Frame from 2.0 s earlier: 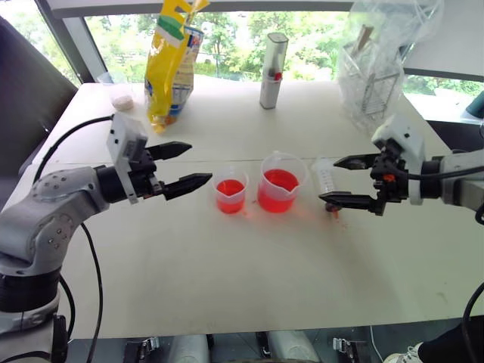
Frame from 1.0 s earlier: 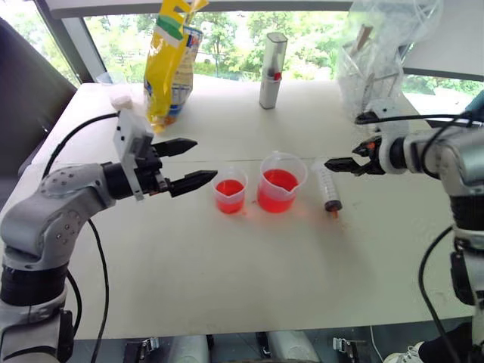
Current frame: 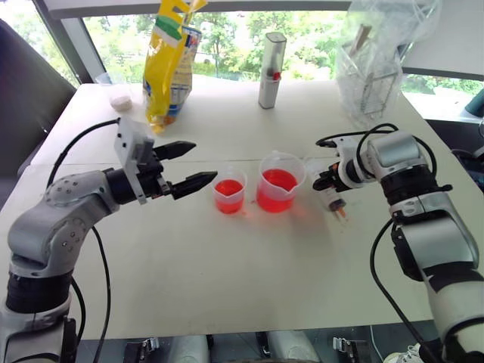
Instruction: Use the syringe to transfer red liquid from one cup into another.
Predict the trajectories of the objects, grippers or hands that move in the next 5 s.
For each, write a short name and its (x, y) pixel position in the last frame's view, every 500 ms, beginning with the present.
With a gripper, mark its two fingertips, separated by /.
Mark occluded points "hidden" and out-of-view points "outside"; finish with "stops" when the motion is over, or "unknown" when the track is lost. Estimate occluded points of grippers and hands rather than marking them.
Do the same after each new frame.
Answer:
clear plastic syringe: (324, 183) (330, 85) (293, 122) (280, 141) (274, 150) (273, 151) (274, 149) (275, 146) (275, 146) (276, 142) (277, 133)
left gripper: (197, 145)/(218, 173) (198, 122)/(219, 151) (228, 102)/(245, 135) (254, 100)/(271, 131) (269, 104)/(283, 126) (277, 109)/(284, 115) (278, 104)/(284, 109) (278, 97)/(284, 103) (278, 96)/(284, 102) (263, 90)/(273, 100) (227, 77)/(246, 98)
right gripper: (321, 175)/(312, 187) (331, 89)/(315, 92) (302, 121)/(277, 126) (288, 139)/(265, 147) (282, 147)/(260, 156) (281, 148)/(259, 158) (282, 148)/(261, 157) (283, 147)/(262, 157) (283, 147)/(262, 158) (283, 144)/(262, 155) (285, 136)/(263, 146)

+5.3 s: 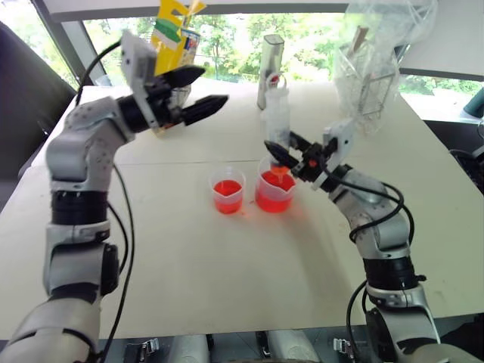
clear plastic syringe: (278, 127) (246, 120) (222, 125) (216, 150) (217, 150) (218, 150) (219, 147) (220, 144) (219, 140) (219, 135) (259, 85)
left gripper: (206, 70)/(229, 97) (181, 89)/(206, 116) (184, 98)/(209, 126) (185, 93)/(206, 129) (194, 96)/(207, 116) (202, 99)/(208, 104) (204, 99)/(210, 104) (206, 98)/(211, 103) (203, 91)/(217, 108) (179, 89)/(202, 113) (182, 132)/(199, 164)
right gripper: (286, 132)/(264, 141) (255, 125)/(232, 138) (230, 129)/(208, 145) (224, 150)/(205, 165) (225, 149)/(206, 164) (225, 148)/(206, 163) (226, 143)/(207, 159) (226, 138)/(207, 154) (225, 134)/(205, 148) (225, 131)/(204, 144) (265, 86)/(244, 94)

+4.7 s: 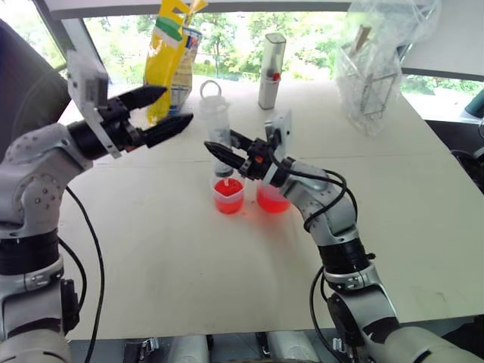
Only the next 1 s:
clear plastic syringe: (219, 133) (287, 53) (344, 152)
left gripper: (167, 88)/(194, 115) (192, 162)/(202, 197) (200, 160)/(209, 195)
right gripper: (225, 129)/(203, 142) (292, 57)/(271, 62) (339, 150)/(328, 154)

